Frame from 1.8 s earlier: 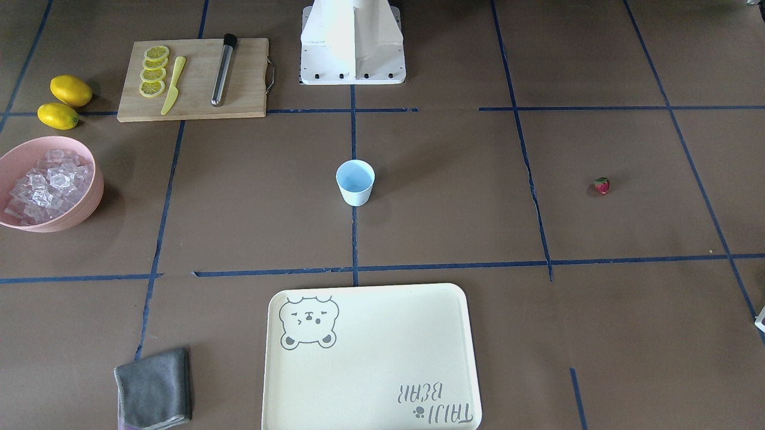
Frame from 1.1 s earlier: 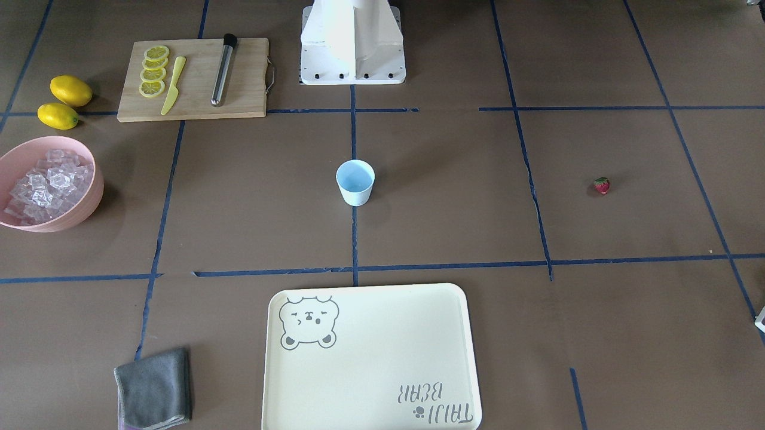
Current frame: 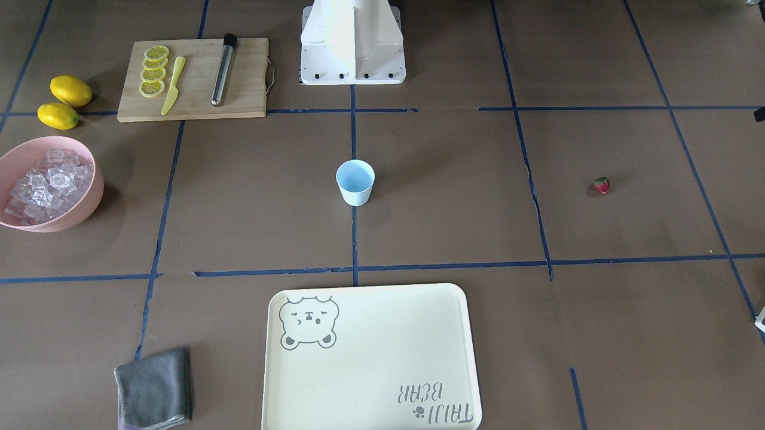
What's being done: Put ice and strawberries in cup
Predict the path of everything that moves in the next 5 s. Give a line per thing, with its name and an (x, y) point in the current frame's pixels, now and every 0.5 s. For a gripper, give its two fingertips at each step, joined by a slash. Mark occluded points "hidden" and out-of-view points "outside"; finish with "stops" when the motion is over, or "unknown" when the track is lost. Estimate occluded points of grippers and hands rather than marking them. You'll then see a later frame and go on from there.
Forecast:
clear ice cube: (35, 180) (35, 180) (35, 180) (35, 180) (35, 180) (35, 180) (35, 180) (34, 179) (34, 179) (64, 176) (138, 170)
left gripper: outside outside outside outside (51, 160)/(0, 174) (55, 164)/(6, 182) (59, 169)/(14, 190) (53, 171)/(18, 188) (46, 173)/(23, 184) (72, 172)/(55, 179) (146, 167)/(131, 172)

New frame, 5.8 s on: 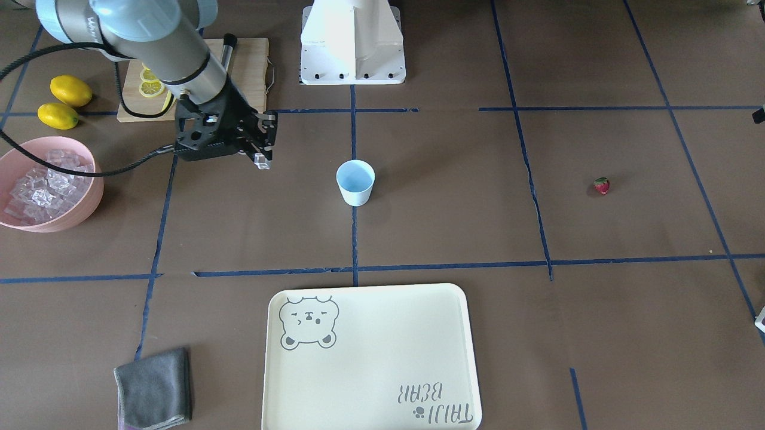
clear ice cube: (262, 161) (318, 158) (333, 168) (343, 179) (353, 190) stops
left gripper: (269, 158)/(255, 161) (324, 156)/(312, 158) (340, 159)/(322, 160) (351, 163)/(328, 163) (363, 167)/(333, 166) (279, 176)/(243, 171) (177, 186)/(134, 176) (120, 189)/(83, 180) (89, 187)/(67, 184) (70, 186)/(59, 187) (69, 185)/(62, 190)

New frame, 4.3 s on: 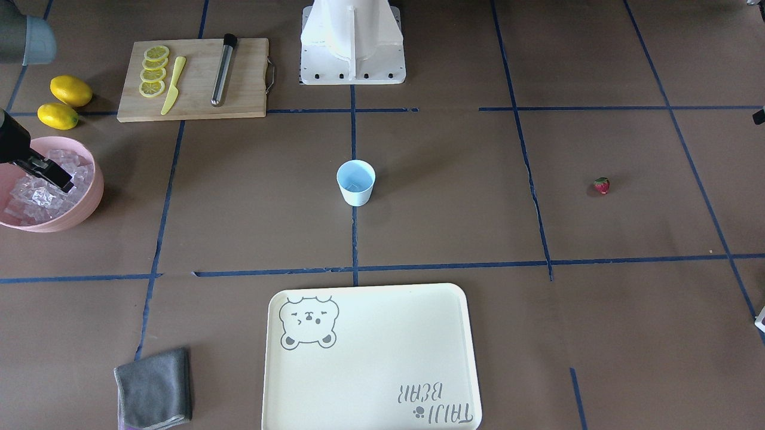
clear ice cube: (68, 190) (68, 190) (70, 187) (76, 180) (82, 172) (159, 164) (250, 157) (336, 150) (350, 162) (353, 173) (355, 183)
left gripper: (71, 186)/(57, 186) (69, 186)/(61, 189) (70, 183)/(65, 189) (76, 175)/(71, 182) (83, 167)/(77, 174) (162, 161)/(154, 166) (255, 156)/(246, 157) (343, 151)/(332, 149) (356, 164)/(344, 161) (349, 168)/(326, 161) (342, 172)/(308, 160)

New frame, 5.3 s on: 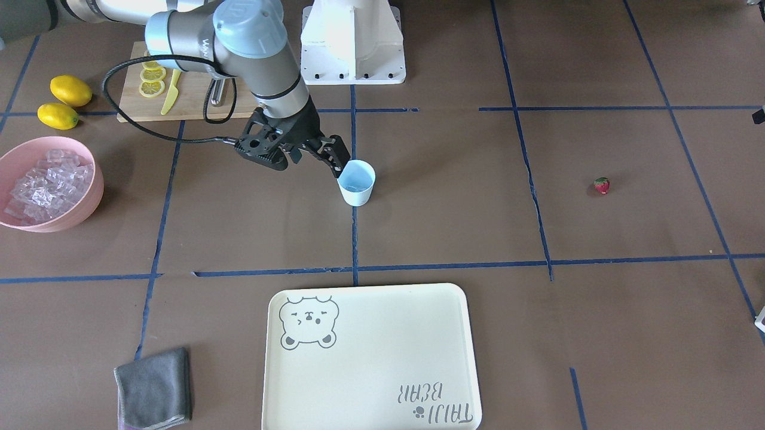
clear ice cube: (42, 198) (42, 198) (42, 198) (42, 198) (42, 198) (42, 198) (42, 198) (42, 198) (60, 196) (140, 184) (219, 173)
left gripper: (338, 174)/(298, 160) (230, 177)/(180, 172) (121, 179)/(63, 184) (75, 179)/(14, 188) (63, 184)/(7, 193) (60, 190)/(10, 200) (56, 194)/(16, 202) (52, 196)/(24, 201) (68, 194)/(49, 198) (147, 183)/(130, 185) (227, 171)/(211, 172)

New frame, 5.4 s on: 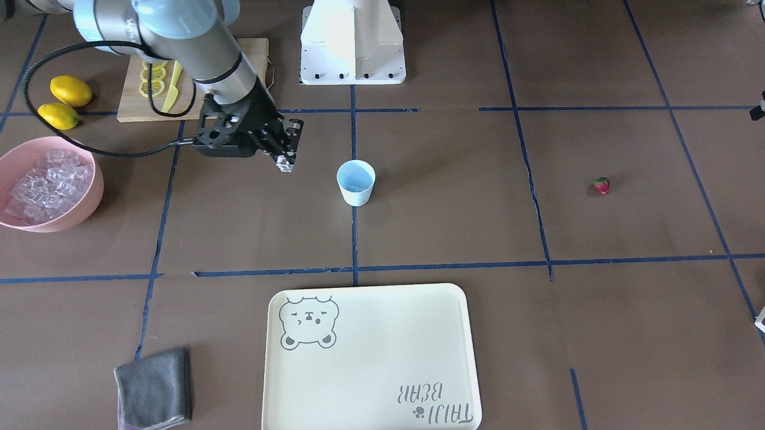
clear ice cube: (285, 164) (323, 165) (350, 168) (352, 176) (355, 183) stops
left gripper: (292, 161)/(277, 161) (330, 163)/(316, 162) (354, 165)/(337, 163) (349, 168)/(321, 166) (343, 171)/(306, 168) (269, 168)/(226, 166) (181, 162)/(134, 164) (123, 159)/(72, 162) (120, 158)/(70, 162) stops
right gripper: (753, 119)/(764, 117) (753, 119)/(764, 117) (753, 120)/(764, 117) (752, 120)/(764, 118) (752, 121)/(764, 118) (702, 142)/(722, 138) (642, 167)/(671, 161) (601, 186)/(633, 176) (599, 190)/(620, 179) (596, 195)/(608, 181) (597, 193)/(599, 179)

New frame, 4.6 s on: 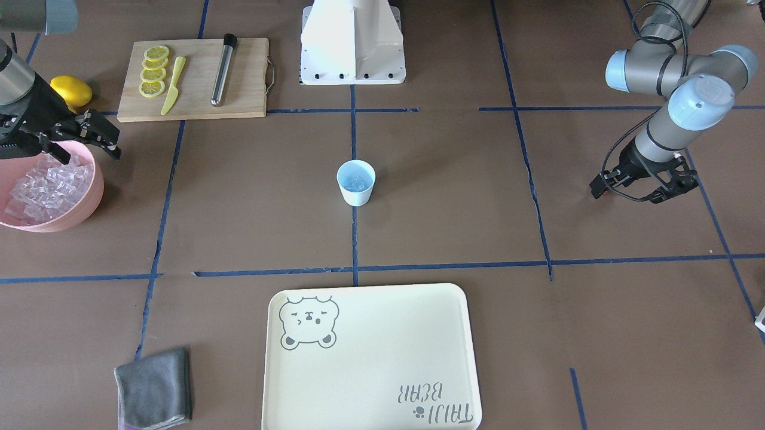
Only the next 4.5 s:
red strawberry: hidden (598, 184) (550, 184) (497, 183) (465, 183) hidden hidden hidden hidden (355, 190)
left gripper: (117, 156)/(67, 161) (117, 156)/(67, 161) (106, 156)/(55, 161) (94, 156)/(41, 161) (85, 156)/(31, 161) (82, 156)/(29, 161) (79, 155)/(27, 160) outside outside outside
right gripper: (595, 196)/(606, 182) (597, 193)/(597, 178) (552, 193)/(550, 178) (500, 194)/(498, 178) (451, 193)/(449, 177) (408, 189)/(405, 176) (364, 186)/(361, 175) (397, 177)/(413, 169) (439, 168)/(476, 163) (464, 162)/(514, 159)

